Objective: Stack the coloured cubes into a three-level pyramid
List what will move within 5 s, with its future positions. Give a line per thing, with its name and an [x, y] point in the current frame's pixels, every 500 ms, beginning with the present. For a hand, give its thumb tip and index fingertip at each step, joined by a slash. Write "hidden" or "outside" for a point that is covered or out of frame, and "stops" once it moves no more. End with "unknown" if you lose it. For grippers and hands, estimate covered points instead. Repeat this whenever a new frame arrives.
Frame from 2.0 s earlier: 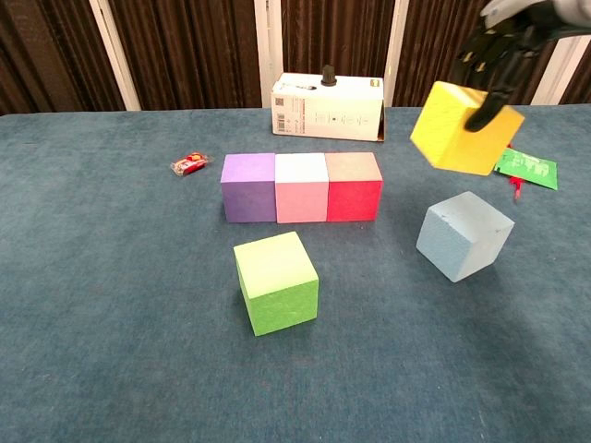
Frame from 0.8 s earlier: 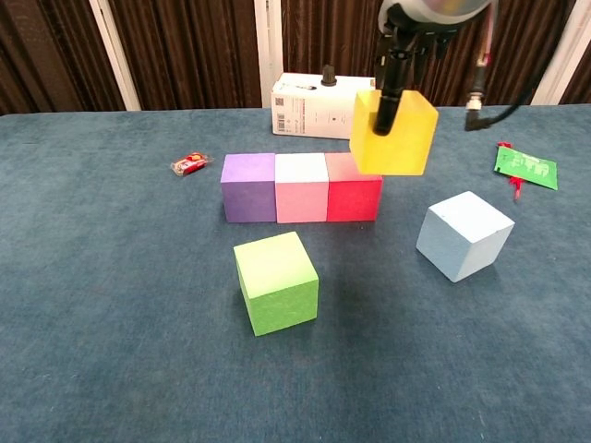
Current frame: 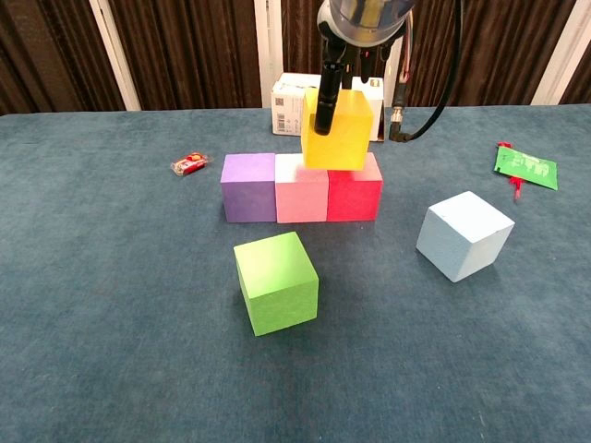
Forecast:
yellow cube: [336, 129] [323, 134] [317, 128] [318, 137] stops
right robot hand: [321, 132]/[331, 97] [309, 137]/[321, 102] [302, 130]/[316, 97] [304, 139]/[318, 106] [301, 143]/[316, 110] [303, 143]/[317, 109] stops

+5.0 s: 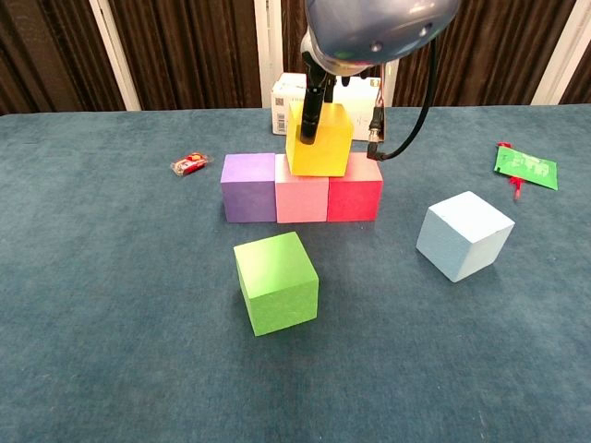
right robot hand: [307, 142]/[319, 109] [304, 139]/[315, 106] [308, 142]/[320, 108] [307, 143]/[319, 110] [305, 144]/[316, 110] [307, 144]/[318, 110] [308, 144]/[318, 110] [307, 143]/[316, 110] [303, 144]/[314, 110] [301, 141]/[312, 107] [307, 130]/[319, 97]

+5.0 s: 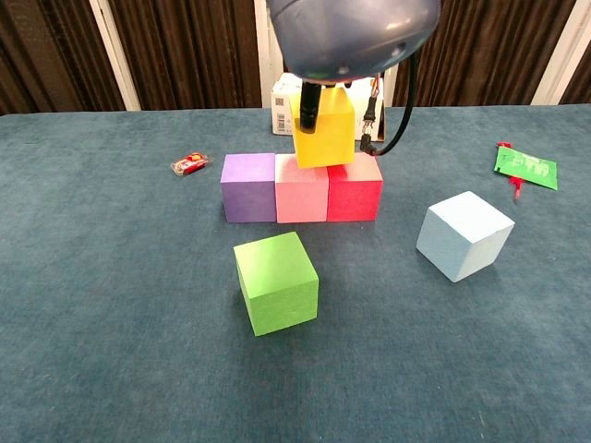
yellow cube: [322, 127] [318, 138] [308, 136] [313, 139] [319, 139] [323, 139] [326, 142] stops
right robot hand: [307, 130]/[319, 97] [299, 140]/[313, 106] [291, 139]/[305, 105] [295, 142]/[309, 109] [303, 143]/[316, 109] [307, 142]/[319, 109] [308, 145]/[322, 112] [308, 146]/[321, 112] [307, 149]/[320, 110] [309, 146]/[322, 103] [339, 119]/[353, 73]

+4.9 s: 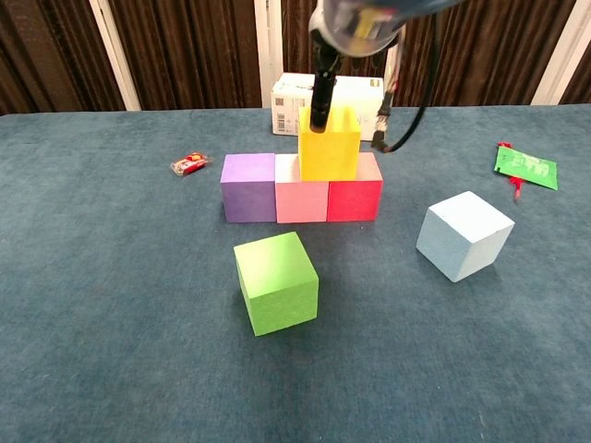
green cube: [276, 282] [276, 282] [276, 282] [276, 282] [276, 282] [276, 282] [276, 282] [276, 282] [276, 282] [273, 282] [263, 275]
left robot hand: outside outside outside outside [40, 188]/[141, 88] [100, 227]/[205, 143] [180, 270]/[284, 194] [236, 294]/[334, 221] [241, 301]/[328, 246] [243, 299]/[315, 255] [233, 290]/[301, 252]
right robot hand: [317, 130]/[330, 85] [428, 73]/[447, 28] outside outside outside outside outside outside outside outside outside

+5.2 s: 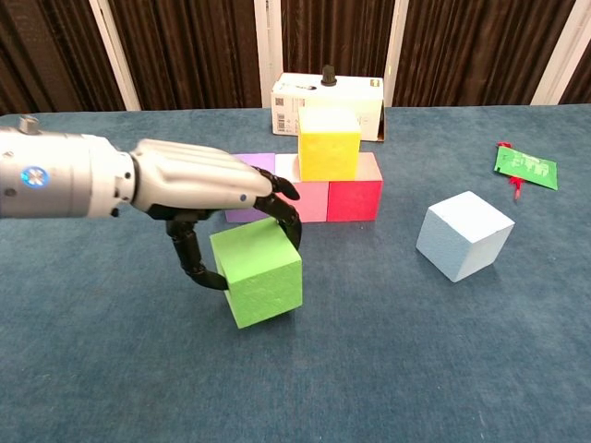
green cube: [258, 271] [161, 215] [127, 145] [176, 107] [201, 111] [220, 119] [229, 126] [243, 131] [250, 134] [252, 142] [252, 142]
left robot hand: [226, 285]/[296, 248] [127, 226]/[203, 182] [109, 153]/[159, 108] [172, 115]/[198, 74] [203, 118]/[219, 80] [225, 125]/[236, 88] [236, 133]/[243, 95] [250, 139]/[254, 101] [257, 143]/[261, 103] [258, 150]/[265, 108] [259, 140]/[271, 89]

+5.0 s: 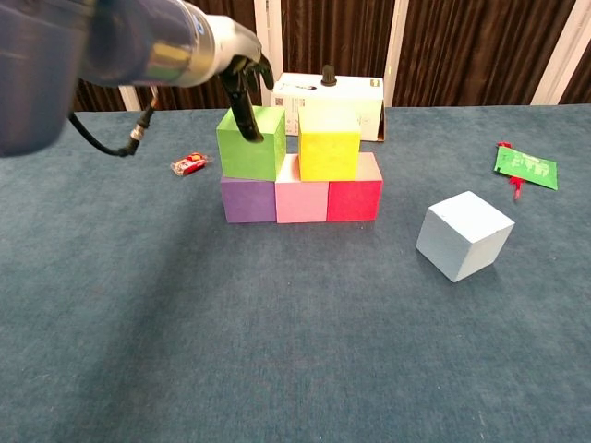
green cube: [252, 142] [252, 142] [252, 142] [252, 142] [252, 142] [251, 142] [249, 130] [247, 121] [249, 134] [261, 139] [270, 144]
left robot hand: [260, 139]/[272, 88] [231, 117]/[263, 60] [211, 131]/[254, 78] [242, 149]/[284, 101] [244, 144]/[279, 101] [241, 145]/[273, 108] [241, 133]/[269, 98] [242, 123]/[264, 88] [247, 135]/[265, 100] [259, 141]/[277, 106] [267, 147]/[284, 109]

